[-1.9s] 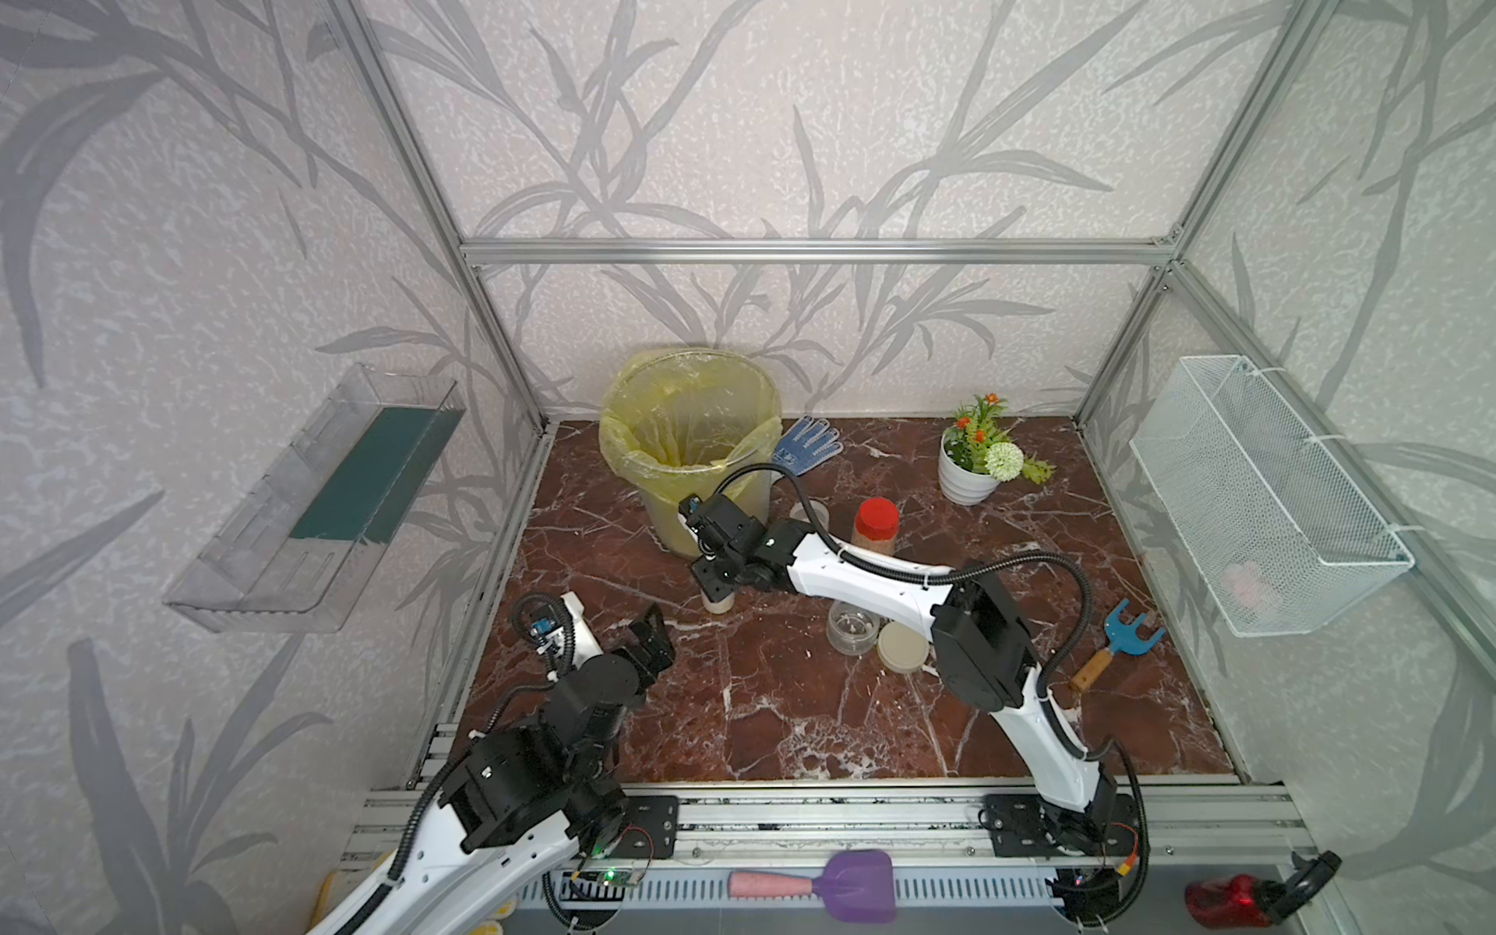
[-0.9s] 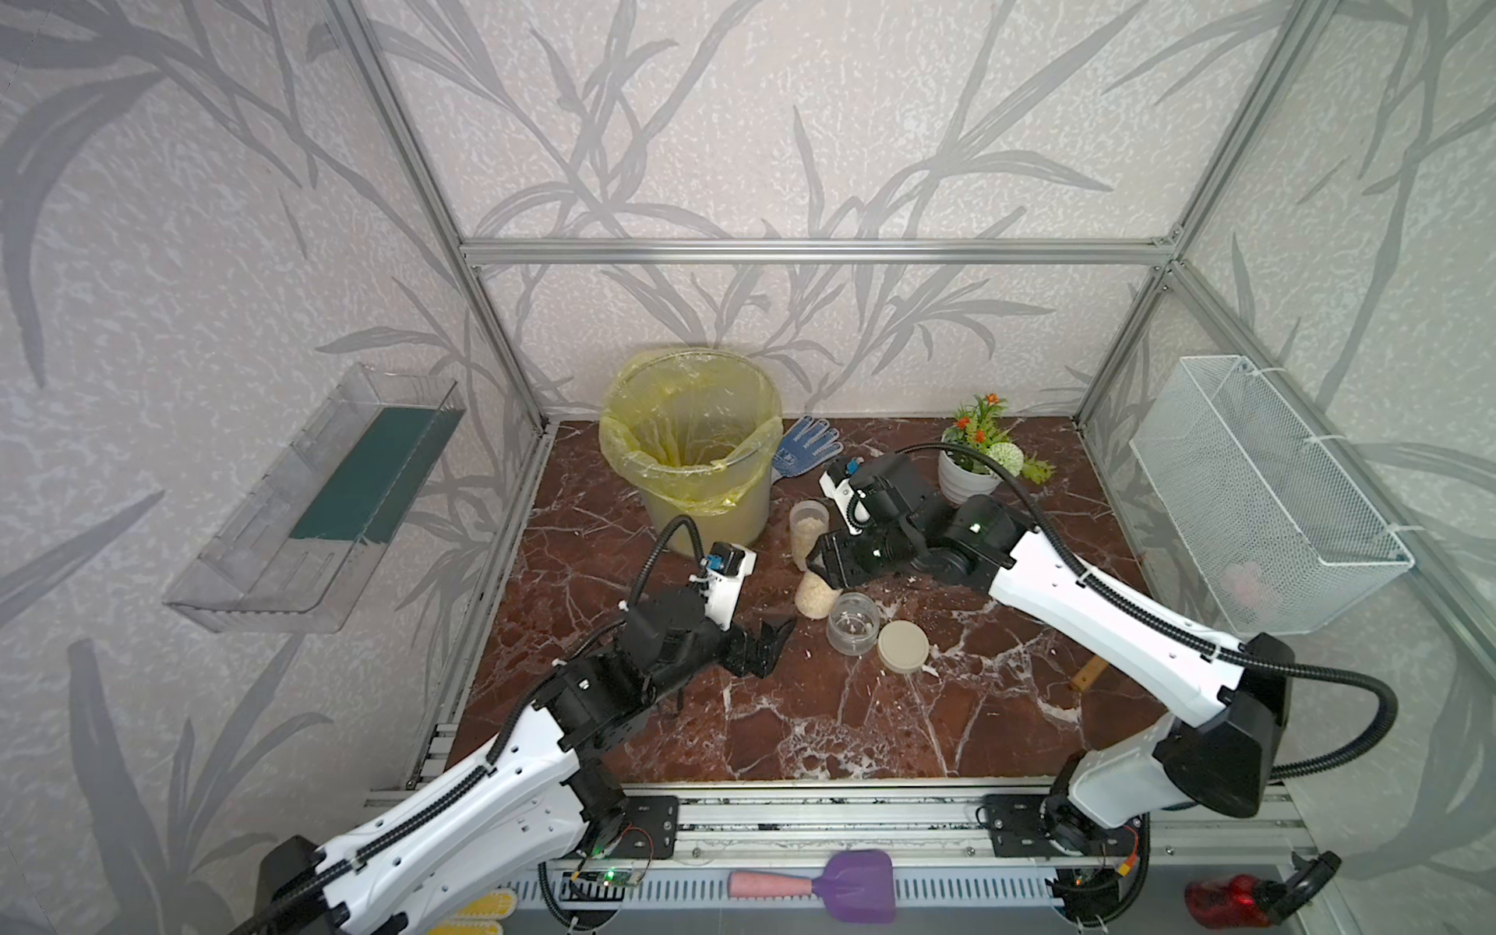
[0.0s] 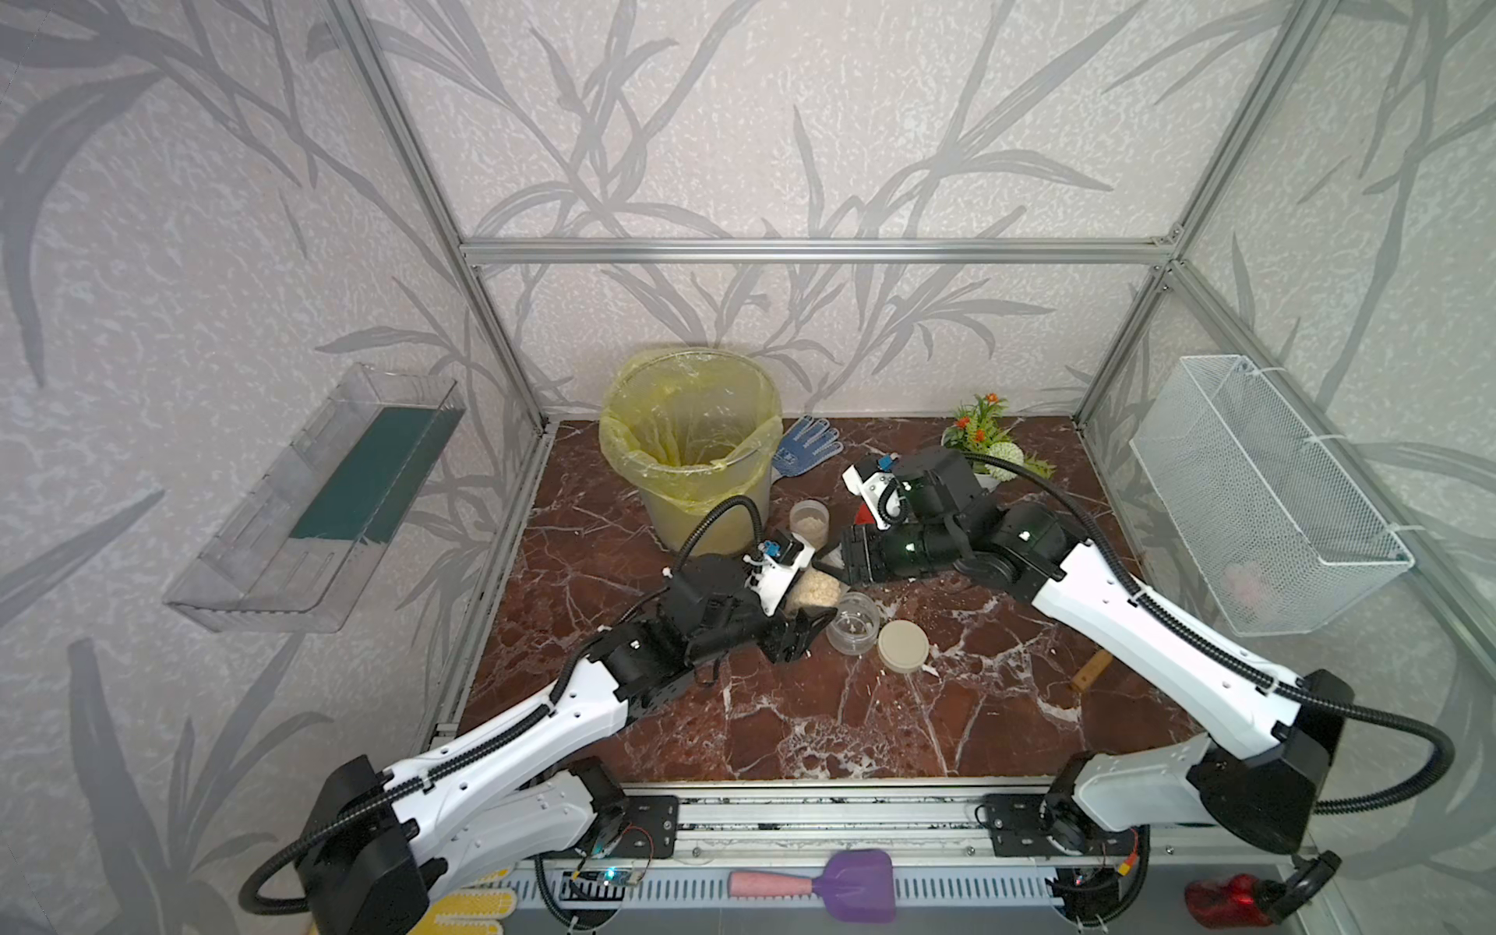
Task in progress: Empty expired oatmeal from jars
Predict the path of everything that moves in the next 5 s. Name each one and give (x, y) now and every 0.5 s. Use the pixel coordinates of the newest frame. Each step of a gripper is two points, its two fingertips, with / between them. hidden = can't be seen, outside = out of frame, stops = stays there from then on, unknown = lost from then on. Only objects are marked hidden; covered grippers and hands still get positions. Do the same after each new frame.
clear oatmeal jar: (823, 587) (828, 578) (833, 548) (856, 539) (862, 550) (865, 556) (862, 558) (859, 568) (856, 579) stops
translucent jar lid: (839, 563) (842, 554) (848, 523) (875, 523) (884, 537) (888, 544) (886, 541) (879, 548) (873, 556) stops
robot's left gripper: (805, 582)/(835, 614) (814, 585)/(837, 612) (810, 560)/(833, 587) (824, 544)/(844, 575) (828, 546)/(845, 578) (830, 548)/(847, 580) (830, 550)/(847, 582) (835, 578)/(852, 610) (839, 593)/(856, 625) (843, 602)/(858, 635) (844, 605)/(858, 639)
robot's right gripper: (817, 561)/(840, 558) (820, 559)/(843, 557) (866, 540)/(900, 547) (903, 502)/(930, 529) (880, 518)/(914, 539) (874, 527)/(905, 544) (881, 538)/(893, 543) (881, 562)/(892, 554) (882, 576)/(884, 553) (884, 588)/(876, 557) (885, 599)/(875, 560)

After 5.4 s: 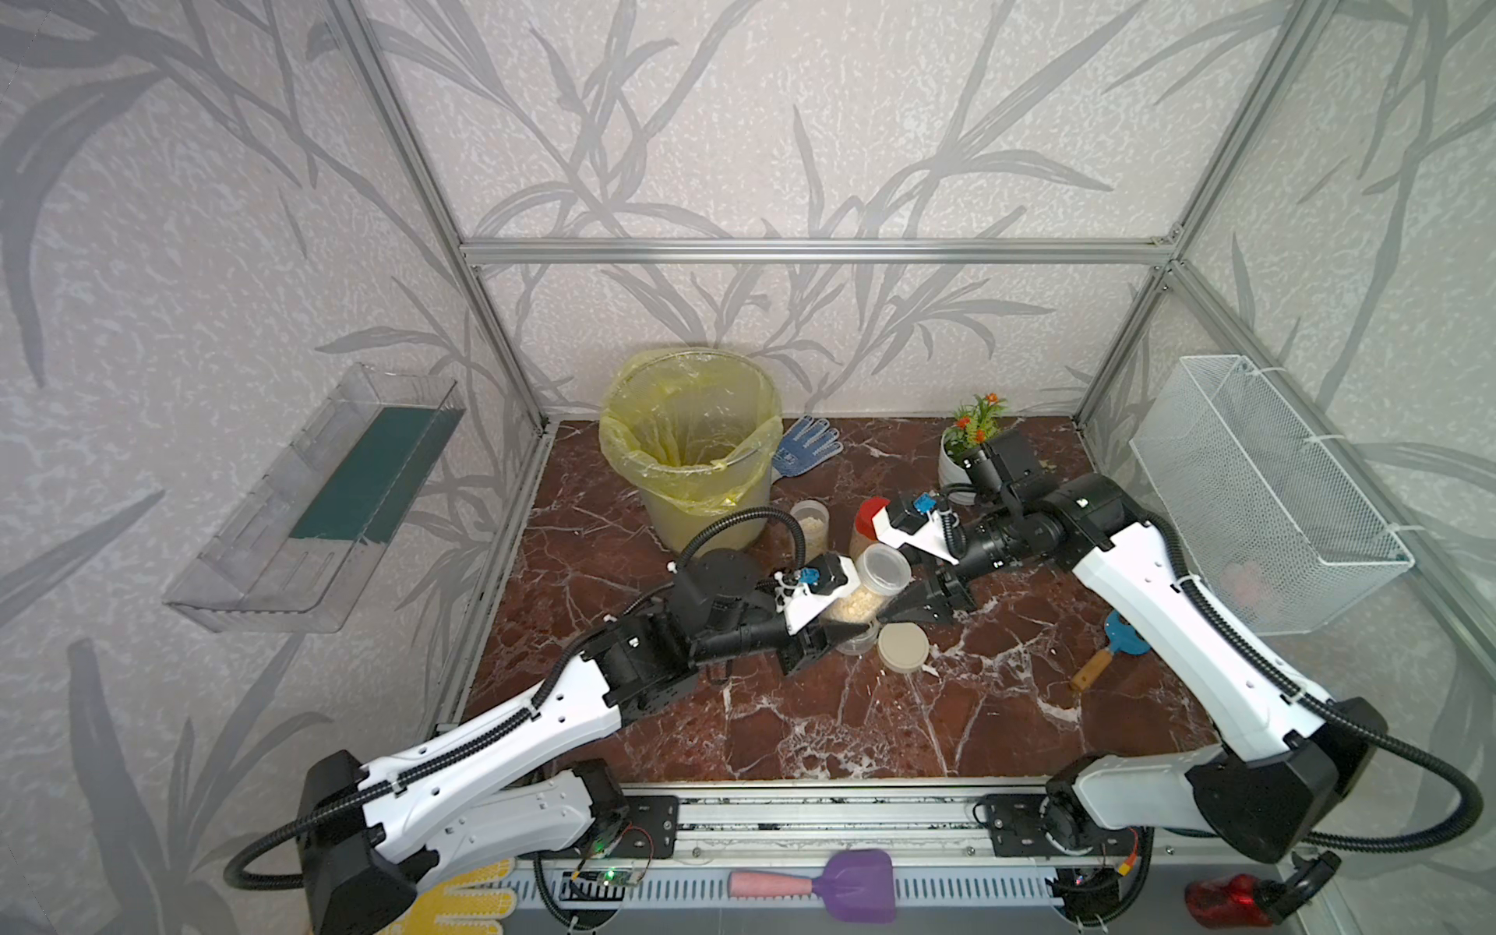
clear oatmeal jar: (867, 587) (861, 571) (856, 559) (856, 562) (856, 565) (856, 568) (853, 570) (844, 588) stops
translucent jar lid: (884, 566) (874, 551) (867, 541) (868, 543) (869, 546) (870, 547) (867, 549) (858, 565) (852, 577) (860, 583) (866, 575)
robot's left gripper: (853, 593)/(867, 629) (844, 578)/(860, 613) (832, 563)/(851, 596) (834, 566)/(852, 598) (833, 567)/(851, 599) (833, 567)/(851, 599) (833, 569)/(850, 602) (836, 599)/(850, 632) (828, 607)/(842, 640) stops
robot's right gripper: (884, 616)/(872, 570) (911, 593)/(914, 544) (927, 523)/(951, 516) (864, 524)/(904, 525) (858, 535)/(897, 533) (852, 541)/(888, 538) (853, 547)/(881, 541) (847, 584)/(859, 555) (851, 599)/(848, 561) (863, 610)/(851, 569) (875, 599)/(862, 560)

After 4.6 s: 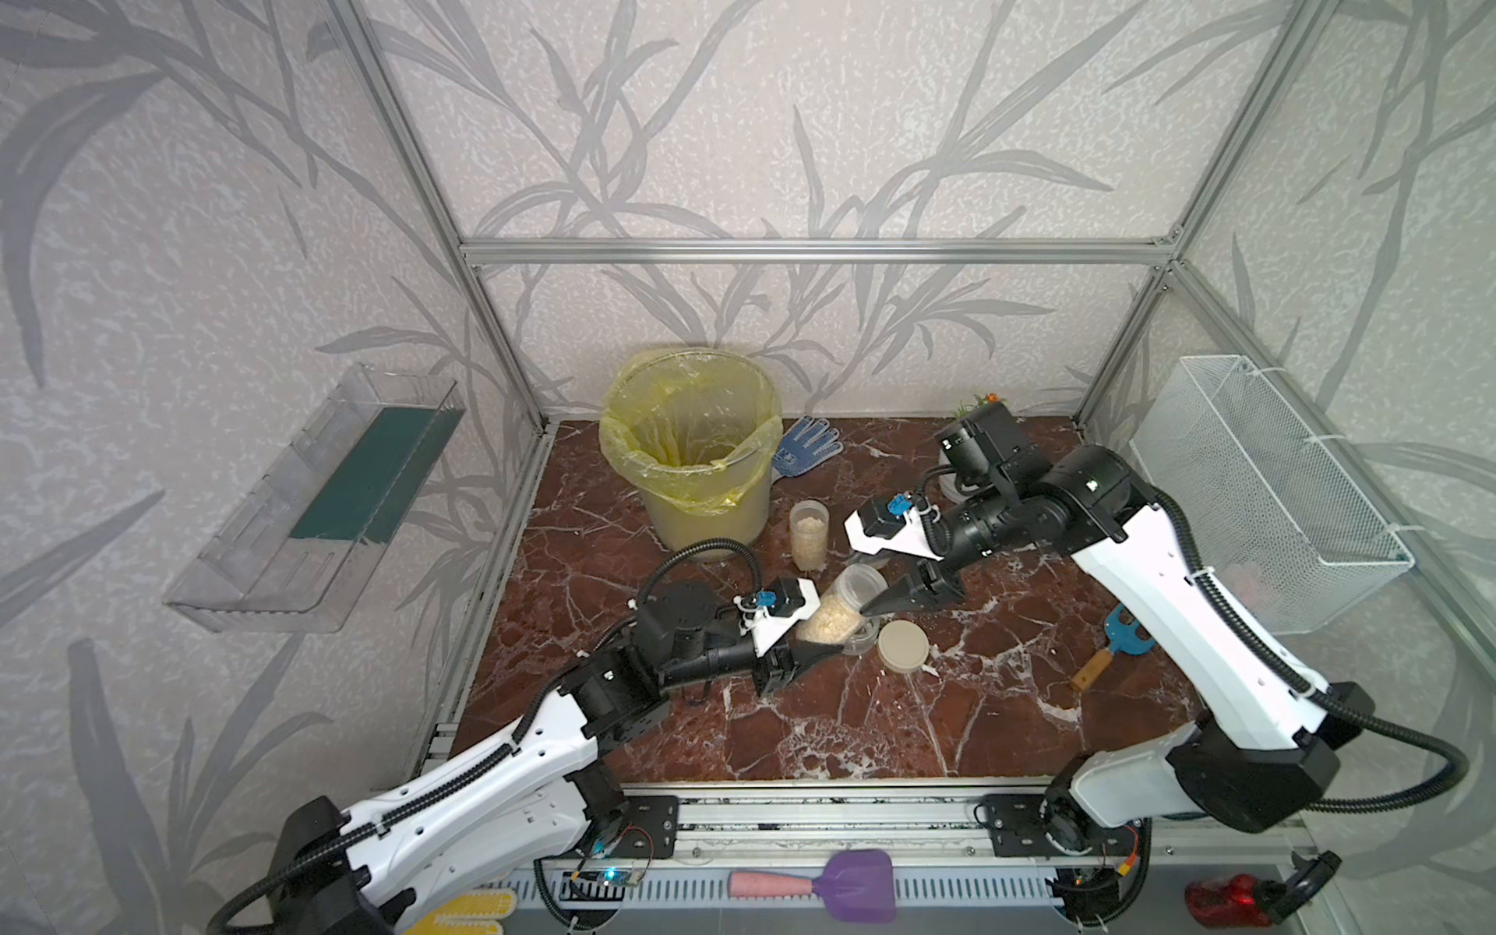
clear oatmeal jar: (844, 605) (844, 598) (851, 601) (856, 605) (860, 610) (865, 612) (865, 603) (867, 579) (858, 562) (853, 541) (851, 538)
translucent jar lid: (863, 584) (867, 573) (881, 577) (884, 582) (884, 588) (886, 591) (885, 581) (884, 556) (877, 539) (872, 520) (870, 519)
robot's left gripper: (826, 610)/(839, 645) (823, 600)/(838, 634) (827, 598)/(838, 634) (836, 606)/(845, 642) (839, 616)/(846, 651) (849, 619)/(856, 653) (850, 607)/(858, 641) (853, 590)/(862, 624) (842, 573)/(855, 607) (830, 549)/(847, 580) (824, 543)/(841, 574)
robot's right gripper: (869, 608)/(856, 567) (876, 597)/(863, 558) (896, 601)/(882, 561) (892, 610)/(877, 568) (890, 619)/(876, 577) (891, 619)/(879, 577) (888, 618)/(876, 570) (903, 605)/(895, 549) (937, 585)/(946, 534) (972, 524)/(995, 526) (873, 500)/(910, 512)

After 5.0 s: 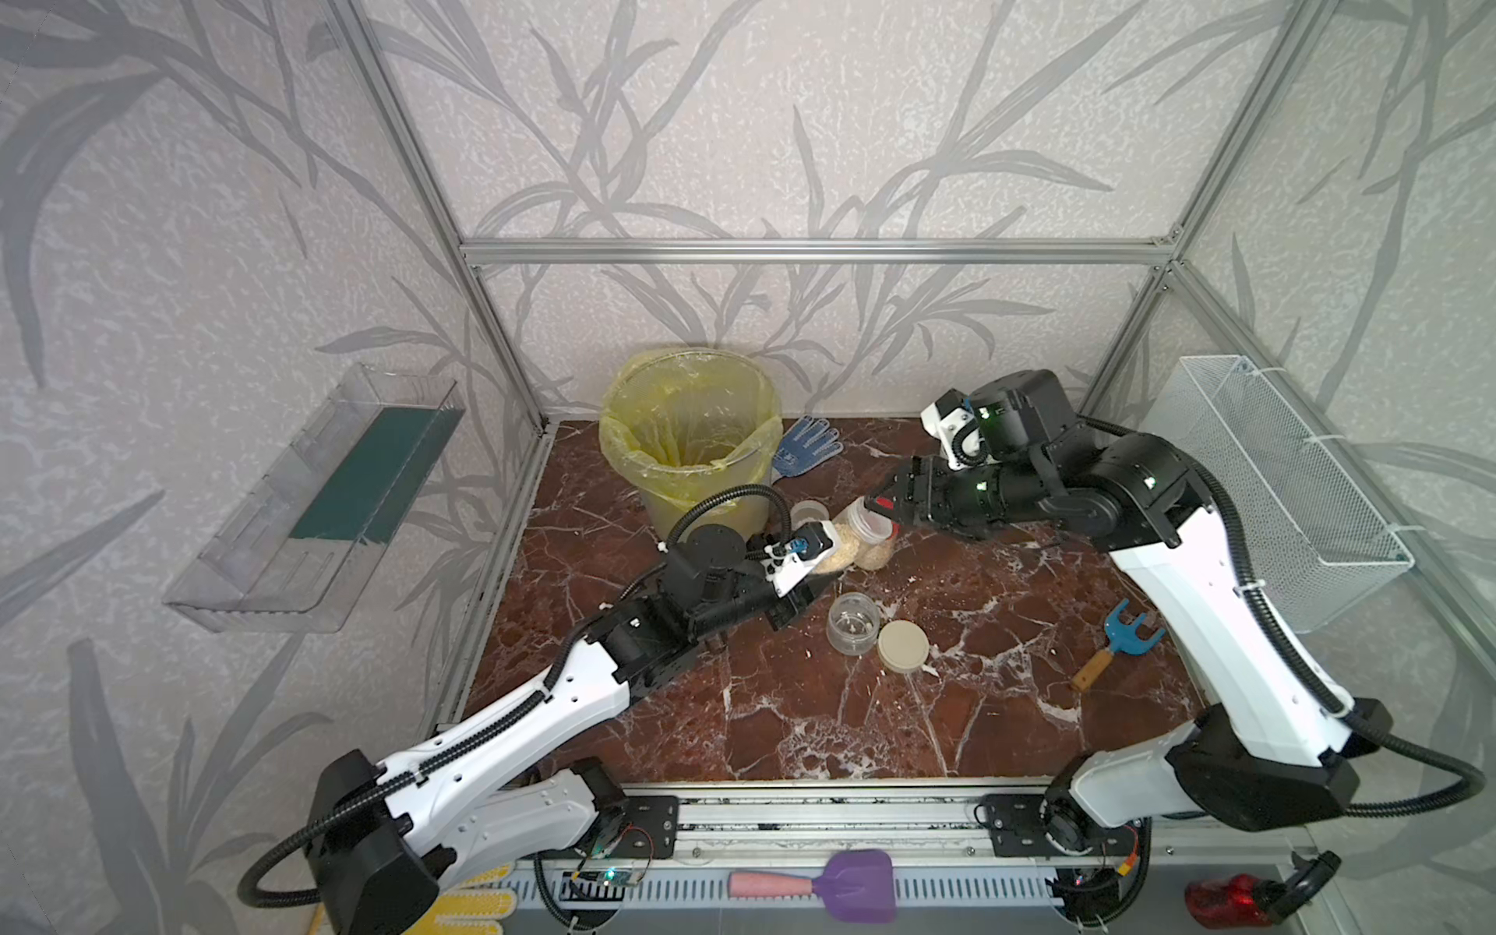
clear oatmeal jar: (851, 538) (851, 538) (851, 538) (849, 547) (858, 566) (817, 570) (717, 579) (699, 588) (700, 592) (703, 583) (714, 563)
translucent jar lid: (870, 519) (870, 519) (870, 519) (865, 524) (858, 535) (848, 548) (819, 609) (792, 639) (792, 650) stops
robot's left gripper: (824, 543)/(841, 574) (821, 543)/(839, 573) (821, 543)/(838, 574) (832, 560)/(848, 591) (848, 578)/(859, 610) (803, 585)/(820, 612) (708, 591)/(735, 608) (696, 603)/(724, 616) (695, 607)/(723, 619) (698, 607)/(725, 620) (706, 581)/(734, 595)
robot's right gripper: (873, 500)/(910, 512) (848, 509)/(890, 520) (849, 514)/(877, 520) (849, 537)/(868, 521) (857, 558)/(854, 527) (852, 553)/(852, 526) (816, 634)/(822, 611) (780, 648)/(788, 628) (775, 658)/(786, 634) (774, 664)/(790, 630) (769, 623)/(785, 590)

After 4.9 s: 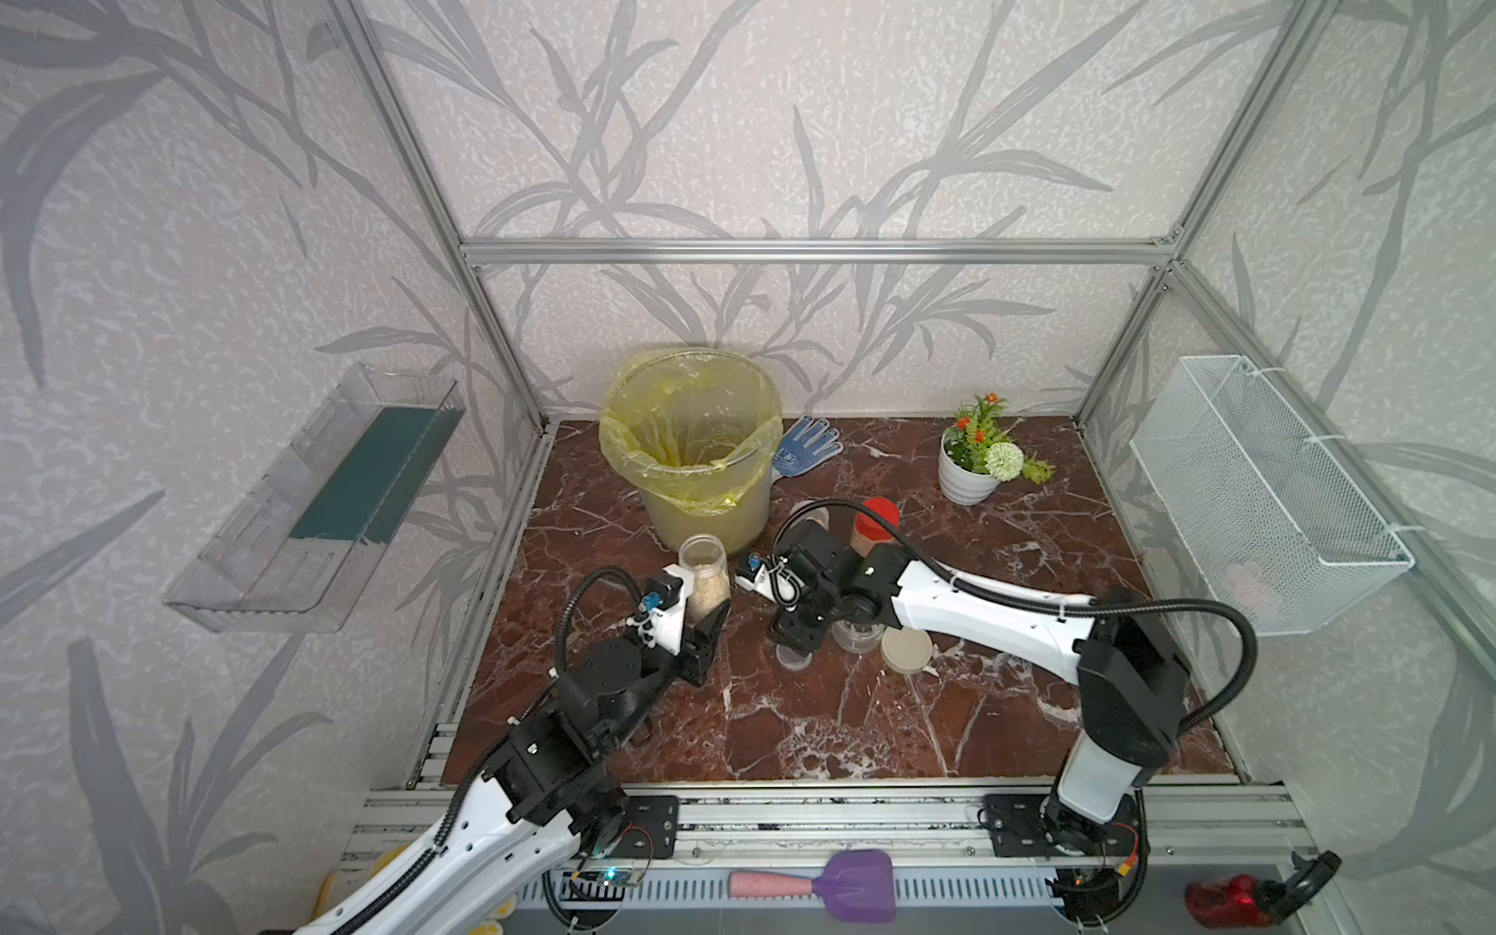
clear oatmeal jar: (706, 575) (748, 517) (755, 451) (745, 416) (728, 408) (713, 402) (706, 393) (715, 399) (721, 407) (713, 407) (696, 400)
robot's left gripper: (702, 589)/(729, 602) (738, 531)/(766, 550) (744, 460)/(769, 479) (732, 439)/(755, 457) (723, 422)/(745, 439) (704, 418)/(727, 433) (695, 407)/(718, 421) (675, 410)/(729, 428) (643, 416)/(698, 397) (662, 455)/(690, 406) (669, 457)/(665, 398)
robot's right gripper: (767, 635)/(783, 602) (829, 577)/(848, 553) (827, 498)/(852, 478) (759, 422)/(786, 411) (710, 388)/(735, 381) (690, 379)/(711, 373) (675, 370)/(696, 363) (686, 361)/(710, 359) (704, 365)/(730, 371) (705, 358)/(731, 369) (688, 349)/(712, 365)

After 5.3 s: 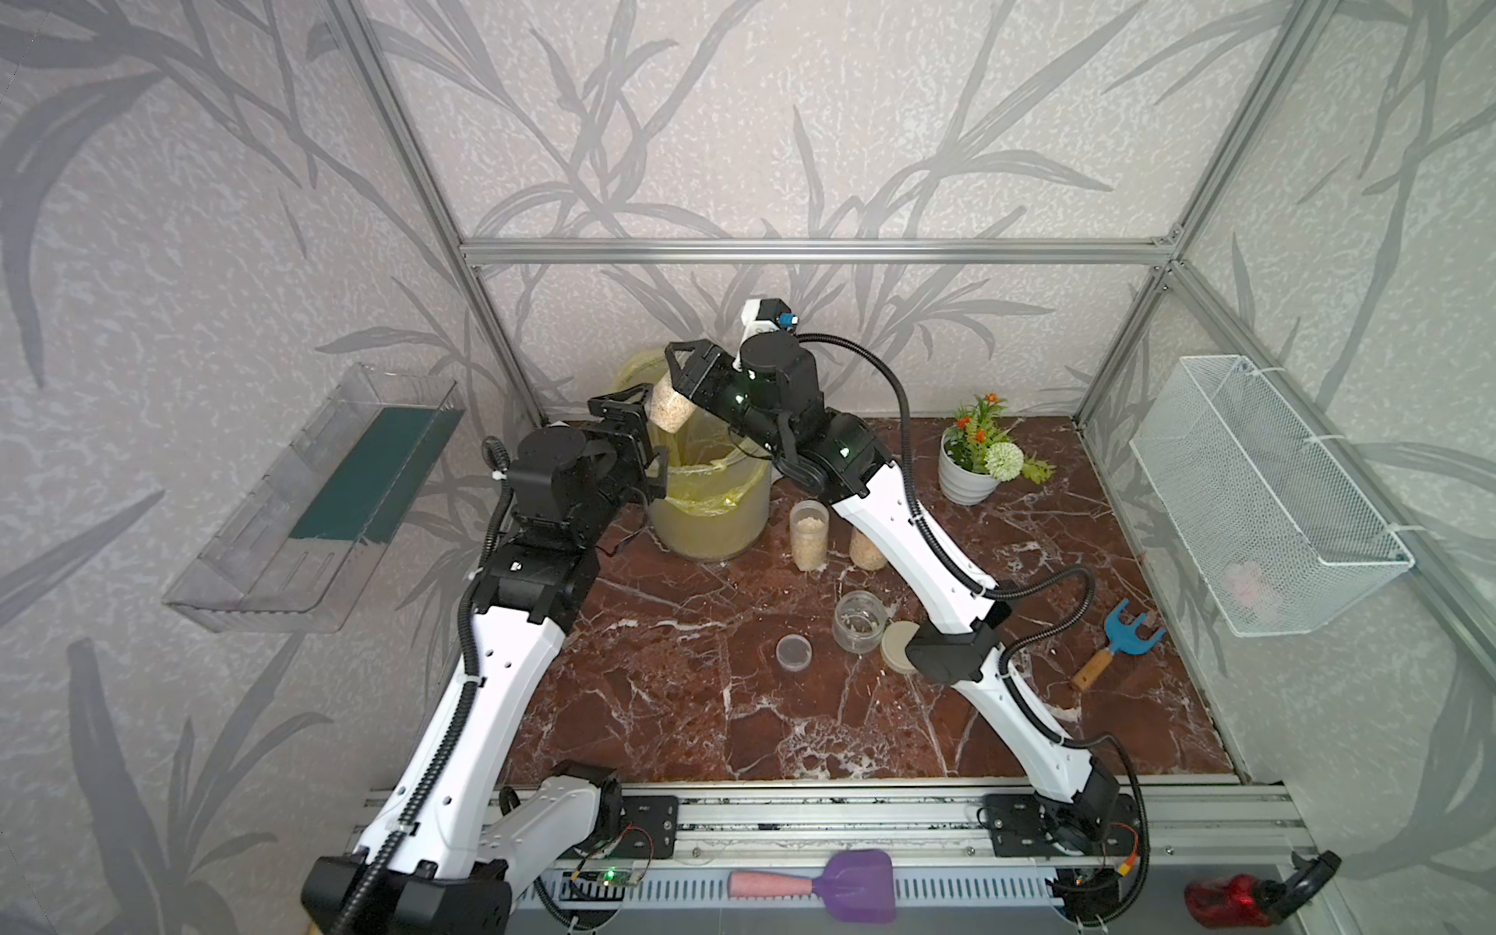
robot's left gripper: (665, 444)/(650, 387) (672, 426)/(650, 373) (670, 410)/(646, 364) (661, 396)/(641, 364) (667, 390)/(649, 360) (661, 387)/(644, 359) stops
robot's right gripper: (678, 343)/(702, 360) (662, 347)/(686, 363) (657, 349)/(681, 365) (660, 342)/(681, 360) (669, 340)/(691, 358) (653, 361)/(688, 380) (668, 397)/(706, 407) (732, 403)/(774, 391) (822, 467)/(858, 442) (895, 529)/(928, 502) (949, 557)/(986, 537)

